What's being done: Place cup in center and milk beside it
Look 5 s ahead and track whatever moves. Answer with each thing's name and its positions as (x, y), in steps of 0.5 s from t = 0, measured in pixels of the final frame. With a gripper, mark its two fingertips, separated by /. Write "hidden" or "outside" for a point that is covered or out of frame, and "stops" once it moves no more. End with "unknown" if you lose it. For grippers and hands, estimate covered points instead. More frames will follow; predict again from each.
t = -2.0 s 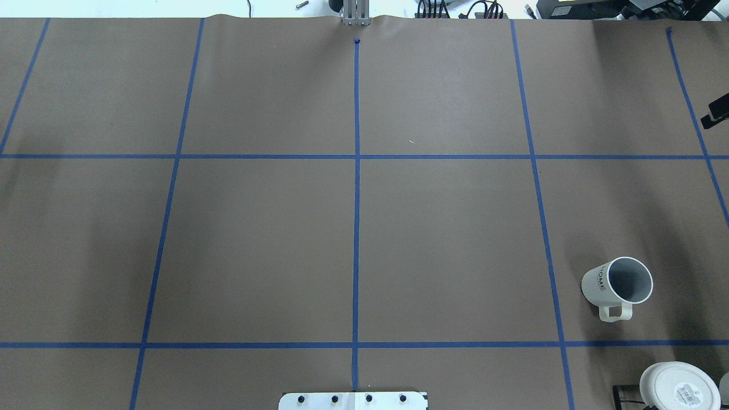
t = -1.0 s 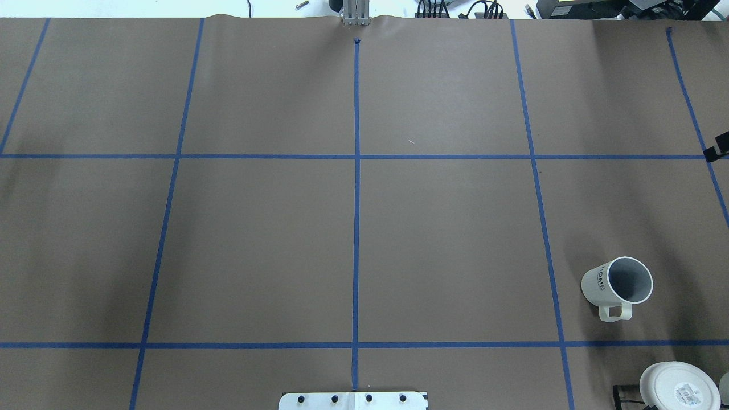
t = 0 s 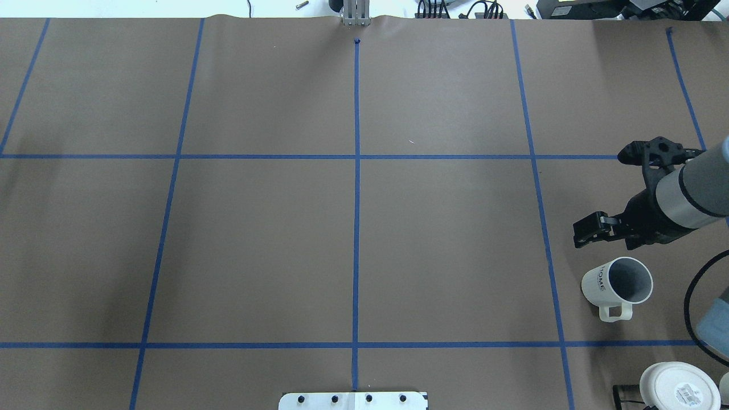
white mug: (616, 286) (616, 286) (616, 286) (576, 267) (528, 243) (443, 191) (371, 148) (356, 147) stops
right gripper: (576, 245)/(630, 248) (577, 266)/(627, 267) (587, 279)/(621, 281) (553, 261)/(577, 263) (509, 235)/(526, 238) (425, 180)/(439, 182) (353, 137)/(365, 139) (333, 129)/(359, 131) (388, 113)/(431, 119) (513, 109)/(563, 122) (557, 131)/(607, 142)

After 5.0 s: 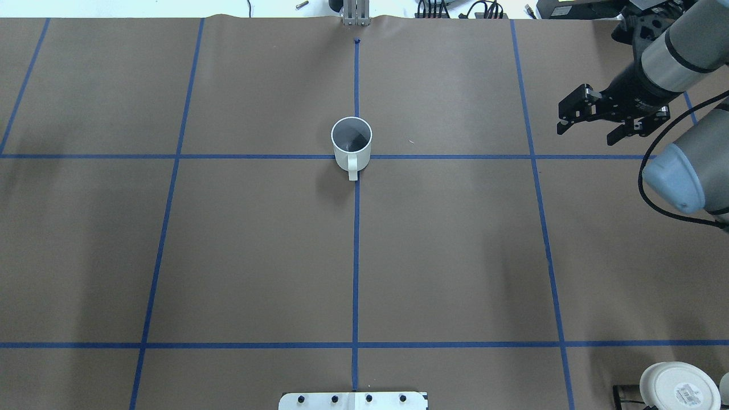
blue and white milk carton: hidden hidden hidden hidden (1, 148) (169, 96) (268, 108) (300, 119) stops
left gripper: outside outside outside outside outside (130, 59)/(153, 58) (243, 71)/(265, 70) (275, 87)/(306, 86) (238, 92)/(290, 86) (110, 91)/(166, 92) outside
right gripper: (559, 132)/(609, 143) (567, 137)/(617, 149) (574, 143)/(624, 154) (579, 146)/(629, 157) (587, 152)/(637, 163) (605, 159)/(655, 169) (614, 161)/(664, 170) (616, 162)/(666, 171) (616, 162)/(666, 171) (625, 156)/(676, 164) outside

